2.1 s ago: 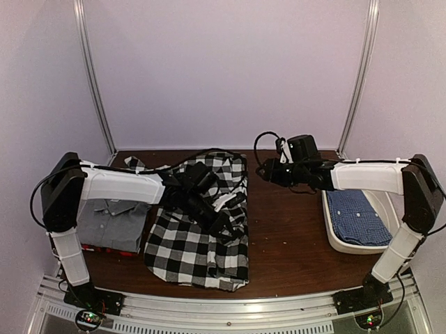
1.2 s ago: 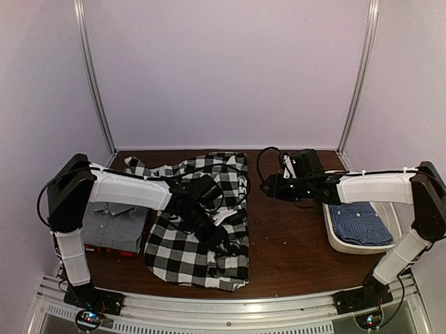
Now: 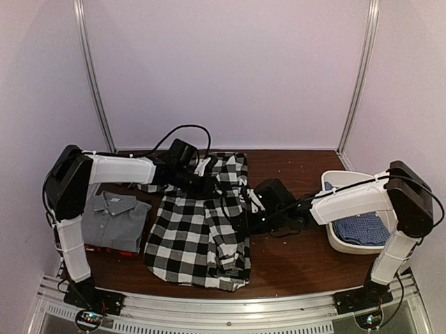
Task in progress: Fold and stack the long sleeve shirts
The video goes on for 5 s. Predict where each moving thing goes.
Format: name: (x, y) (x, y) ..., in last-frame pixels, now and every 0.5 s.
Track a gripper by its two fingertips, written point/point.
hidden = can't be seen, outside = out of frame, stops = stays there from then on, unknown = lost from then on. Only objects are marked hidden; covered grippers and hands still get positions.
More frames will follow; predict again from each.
black and white plaid shirt: (199, 222) (199, 222) (200, 221) (200, 221) (200, 221) (200, 221) (202, 221) (206, 221) (206, 221) (210, 220) (219, 217)
robot's left gripper: (220, 197)/(226, 195) (222, 181)/(227, 179) (222, 175)/(228, 172) (219, 163)/(225, 161) (203, 172)/(209, 169) (182, 204)/(190, 203) (186, 234)/(194, 234) (201, 236)/(209, 237) (186, 241)/(195, 242) (179, 247)/(188, 249) (202, 253)/(211, 256)
robot's right gripper: (233, 227)/(239, 227) (230, 233)/(236, 234) (230, 245)/(235, 244) (233, 246)/(240, 245) (225, 201)/(231, 203) (230, 206)/(236, 208) (238, 201)/(243, 204) (246, 201)/(254, 203) (250, 203)/(257, 204) (253, 203)/(253, 203) (270, 198)/(270, 198)

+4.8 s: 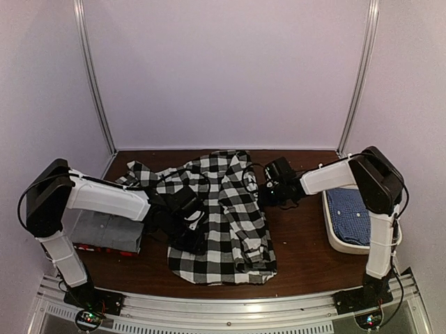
black and white plaid shirt: (215, 219) (229, 214) (229, 214) (229, 214) (229, 214) (229, 214) (229, 214) (230, 213) (236, 215) (237, 218) (238, 219)
robot's left gripper: (196, 251)/(204, 253) (206, 261)/(215, 264) (199, 225)/(209, 227) (135, 178)/(146, 176) (124, 183)/(135, 180) (124, 186)/(136, 182) (131, 181)/(131, 180) (134, 134)/(134, 134) (214, 150)/(214, 150) (250, 211)/(258, 212) (221, 189)/(233, 189)
robot's right gripper: (261, 200)/(261, 200) (278, 199)/(279, 199) (276, 195)/(288, 196) (273, 191)/(290, 191) (277, 186)/(296, 187) (278, 188)/(297, 188) (273, 193)/(292, 193) (269, 193)/(288, 193) (265, 186)/(284, 188) (267, 197)/(285, 201) (266, 207)/(282, 210)

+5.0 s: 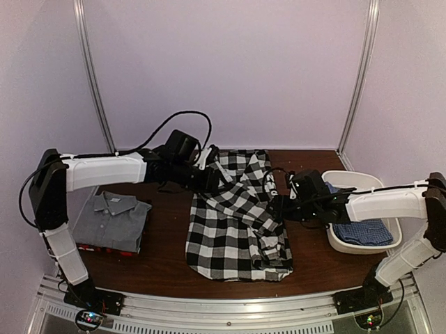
black and white plaid shirt: (238, 219) (238, 219) (238, 219) (238, 219) (238, 219) (237, 219) (231, 220) (232, 219) (243, 217) stops
robot's left gripper: (218, 189)/(230, 189) (201, 203)/(214, 203) (193, 208)/(206, 208) (177, 231)/(189, 231) (176, 253)/(187, 252) (186, 258)/(190, 258) (175, 254)/(175, 254) (176, 250)/(176, 250) (220, 243)/(220, 243) (230, 256)/(230, 256) (236, 258)/(236, 258)
robot's right gripper: (266, 208)/(282, 211) (266, 225)/(279, 228) (262, 227)/(274, 232) (263, 225)/(270, 228) (265, 215)/(265, 216) (262, 201)/(263, 201) (257, 168)/(257, 168) (262, 139)/(262, 139) (285, 115)/(285, 115) (295, 107)/(295, 107) (290, 107)/(290, 107)

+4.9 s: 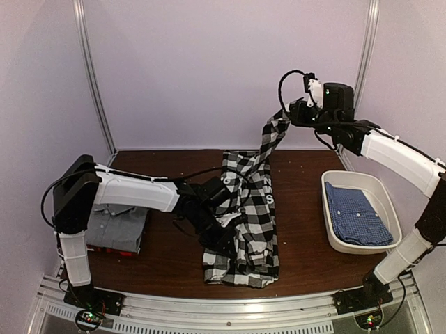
black and white plaid shirt: (246, 216) (245, 216) (244, 220) (242, 222) stops
robot's left gripper: (235, 258)/(235, 258) (239, 258)/(242, 258) (243, 224)/(248, 223) (236, 177)/(241, 174) (219, 187)/(224, 184) (215, 193)/(220, 190) (215, 194)/(219, 191) (213, 193)/(217, 191) (218, 200)/(223, 198) (228, 204)/(232, 202) (225, 208)/(229, 207)
robot's right gripper: (291, 107)/(291, 107) (287, 111)/(287, 111) (277, 137)/(277, 137) (253, 163)/(254, 163) (238, 205)/(238, 204) (236, 223)/(237, 222) (236, 227)/(237, 226) (229, 233)/(238, 224) (241, 190)/(248, 189) (245, 185)/(251, 187) (245, 188)/(251, 190)

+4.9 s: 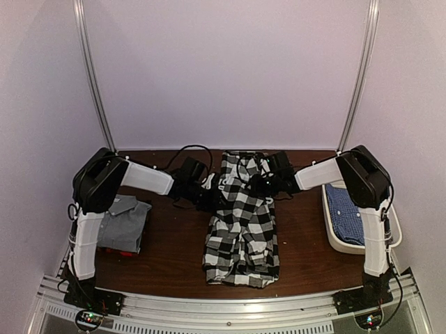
black and white plaid shirt: (242, 223) (235, 232) (225, 248) (225, 248) (225, 248) (227, 244) (227, 244) (227, 244) (227, 237) (221, 224) (221, 216)
robot's left gripper: (225, 208)/(229, 206) (210, 222)/(214, 221) (203, 217)/(208, 216) (212, 189)/(216, 188) (203, 181)/(206, 180) (202, 175)/(206, 174) (200, 163)/(204, 162) (222, 194)/(226, 193) (220, 181)/(223, 180) (216, 156)/(220, 154) (204, 164)/(208, 162)
robot's right gripper: (245, 188)/(251, 190) (236, 198)/(243, 199) (227, 206)/(235, 206) (233, 169)/(239, 171) (227, 180)/(232, 181) (232, 174)/(236, 177) (232, 163)/(239, 166) (233, 188)/(239, 190) (215, 212)/(222, 213) (209, 200)/(215, 202) (212, 190)/(219, 192)

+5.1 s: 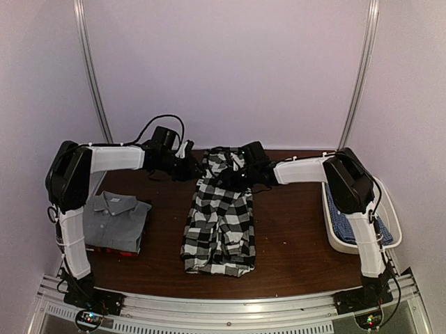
robot's left gripper: (203, 176)/(207, 174) (215, 212)/(218, 210) (213, 222)/(217, 221) (210, 220)/(215, 219) (200, 227)/(204, 225) (195, 258)/(199, 257) (190, 247)/(195, 247) (184, 238)/(190, 237) (184, 240)/(191, 240) (189, 236)/(193, 236) (192, 236)/(192, 236)
robot's right gripper: (213, 184)/(220, 187) (218, 188)/(224, 190) (225, 193)/(230, 195) (230, 189)/(235, 192) (238, 208)/(244, 209) (233, 243)/(239, 244) (244, 249)/(250, 250) (254, 251)/(262, 253) stops

